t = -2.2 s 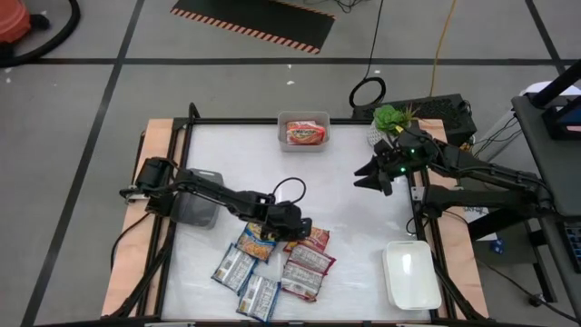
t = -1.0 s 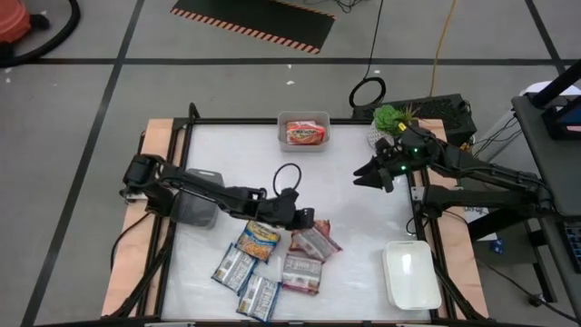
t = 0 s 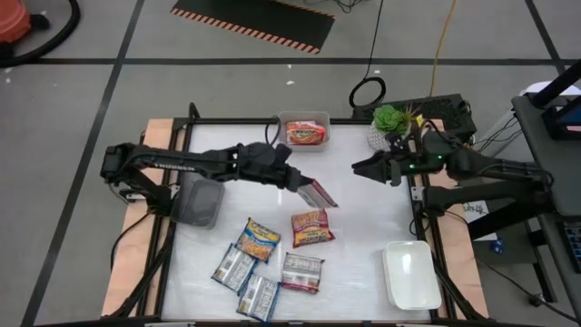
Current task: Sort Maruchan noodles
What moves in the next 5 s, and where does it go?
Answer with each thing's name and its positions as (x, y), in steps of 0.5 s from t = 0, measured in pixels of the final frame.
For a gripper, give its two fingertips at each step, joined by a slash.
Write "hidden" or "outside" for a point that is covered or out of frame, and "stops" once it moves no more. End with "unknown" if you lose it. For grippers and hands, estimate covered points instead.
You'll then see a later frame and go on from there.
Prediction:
red noodle packet: (316, 193) (326, 158) (331, 156) (329, 151) (326, 146) (330, 150) (359, 157) (379, 160) stops
robot's left gripper: (312, 180)/(312, 180) (319, 144)/(319, 144) (324, 141)/(324, 141) (326, 141)/(326, 141) (327, 132)/(327, 132) (329, 143)/(329, 143) (357, 144)/(357, 144) (377, 149)/(377, 149) stops
robot's right gripper: (354, 171)/(352, 167) (377, 172)/(375, 160) (395, 172)/(392, 156) (391, 172)/(389, 157) (392, 170)/(389, 155) (391, 170)/(388, 155) (394, 170)/(390, 154) (413, 161)/(411, 145) (409, 155)/(408, 136) (402, 154)/(402, 137) (402, 162)/(401, 144)

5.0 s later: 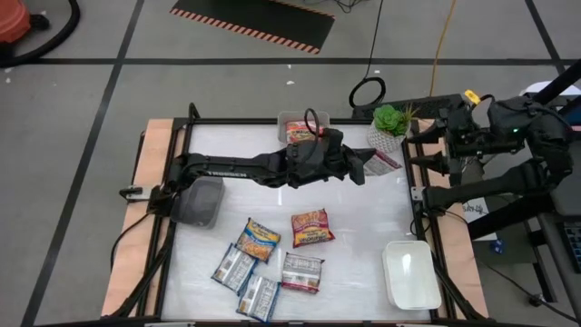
red noodle packet: (378, 161) (377, 157) (378, 159) (375, 164) (377, 166) (378, 169) (377, 175) (377, 176) (382, 178) (390, 191) (398, 211)
robot's left gripper: (375, 150)/(375, 150) (374, 144)/(374, 144) (375, 147)/(375, 147) (373, 154)/(373, 154) (373, 153)/(373, 153) (374, 157)/(374, 157) (376, 168)/(376, 168) (376, 171)/(376, 171) (369, 166)/(380, 172) (362, 161)/(377, 169) (358, 165)/(373, 172)
robot's right gripper: (402, 162)/(401, 144) (403, 176)/(404, 159) (404, 176)/(404, 159) (402, 185)/(400, 164) (389, 181)/(388, 157) (374, 181)/(373, 157) (370, 180)/(370, 163) (371, 178)/(370, 171) (376, 180)/(376, 173) (404, 191)/(404, 184) (412, 204)/(412, 198)

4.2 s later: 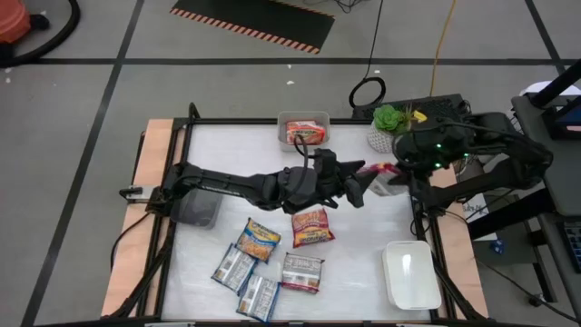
red noodle packet: (385, 179) (393, 199) (401, 219) (408, 239) (408, 256) (408, 262) (409, 259) (409, 256) (409, 253) stops
robot's left gripper: (366, 161)/(379, 170) (359, 163)/(374, 170) (358, 165)/(373, 172) (356, 176)/(371, 184) (354, 172)/(370, 178) (354, 173)/(370, 179) (353, 173)/(369, 179) (353, 173)/(369, 179) (353, 174)/(368, 180) (350, 182)/(367, 188) (351, 199)/(366, 207)
robot's right gripper: (387, 184)/(387, 177) (408, 195)/(408, 189) (416, 215)/(415, 208) (417, 247)/(416, 239) (421, 268)/(420, 261) (420, 266)/(419, 259) (424, 263)/(423, 256) (424, 261)/(423, 254) (418, 256)/(418, 249) (418, 254)/(418, 245) (416, 259)/(416, 243)

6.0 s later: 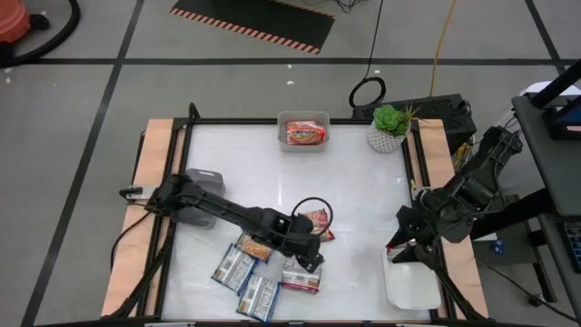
red and orange noodle packet: (311, 228) (311, 228) (311, 228) (311, 228) (311, 228) (311, 228) (310, 225) (319, 223) (322, 201) (337, 198) (342, 205)
robot's left gripper: (296, 247)/(309, 257) (292, 245)/(304, 252) (288, 234)/(301, 245) (286, 234)/(301, 247) (287, 233)/(302, 244) (290, 233)/(300, 244) (294, 233)/(298, 239) (309, 238)/(310, 238) (317, 217)/(317, 217) (334, 211)/(334, 212) (337, 218)/(338, 218)
robot's right gripper: (393, 262)/(389, 248) (382, 250)/(381, 239) (380, 249)/(379, 237) (379, 250)/(377, 239) (376, 249)/(374, 240) (371, 246)/(369, 237) (369, 247)/(367, 237) (369, 247)/(369, 237) (355, 246)/(352, 227) (351, 225)/(346, 207) (355, 216)/(349, 198)

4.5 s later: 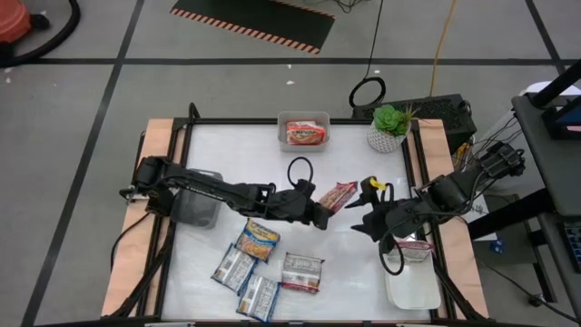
red and orange noodle packet: (337, 198) (342, 205) (340, 209) (335, 212) (335, 212) (334, 212) (333, 213) (334, 216) (342, 223) (354, 235) (375, 244)
robot's left gripper: (334, 211)/(334, 212) (337, 218)/(338, 218) (337, 221)/(337, 221) (333, 223)/(333, 223) (331, 223)/(331, 223) (331, 223)/(331, 223) (331, 227)/(331, 227) (331, 225)/(335, 228) (334, 212)/(343, 219) (335, 203)/(344, 210) (333, 208)/(341, 216)
robot's right gripper: (351, 225)/(346, 207) (355, 216)/(349, 198) (353, 221)/(346, 205) (347, 222)/(339, 207) (339, 217)/(332, 201) (335, 218)/(328, 204) (333, 215)/(329, 207) (335, 218)/(332, 210) (346, 227)/(344, 219) (360, 244)/(358, 236) (380, 251)/(380, 243)

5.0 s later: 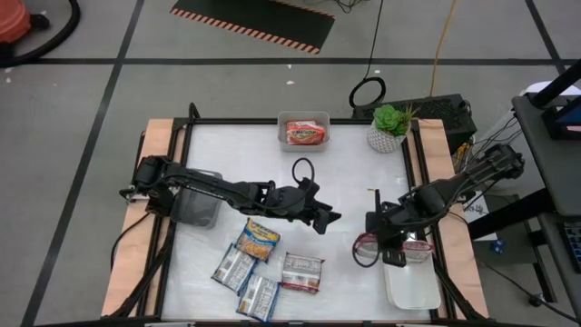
red and orange noodle packet: (375, 244) (383, 251) (393, 256) (404, 261) (408, 260) (409, 258) (409, 259) (409, 258) (409, 261) (409, 271) (409, 277)
robot's left gripper: (333, 208)/(341, 216) (331, 209)/(339, 216) (330, 208)/(339, 215) (326, 208)/(335, 215) (326, 209)/(335, 215) (326, 209)/(335, 216) (326, 210)/(335, 216) (326, 210)/(335, 216) (327, 228)/(334, 235) (314, 250)/(321, 260) (297, 259)/(304, 272)
robot's right gripper: (380, 251)/(380, 243) (388, 257)/(389, 250) (398, 262)/(397, 255) (409, 267)/(408, 260) (414, 266)/(413, 258) (414, 264)/(413, 257) (411, 263)/(411, 256) (409, 263)/(408, 251) (416, 260)/(415, 246) (420, 250)/(418, 236) (419, 258)/(416, 244)

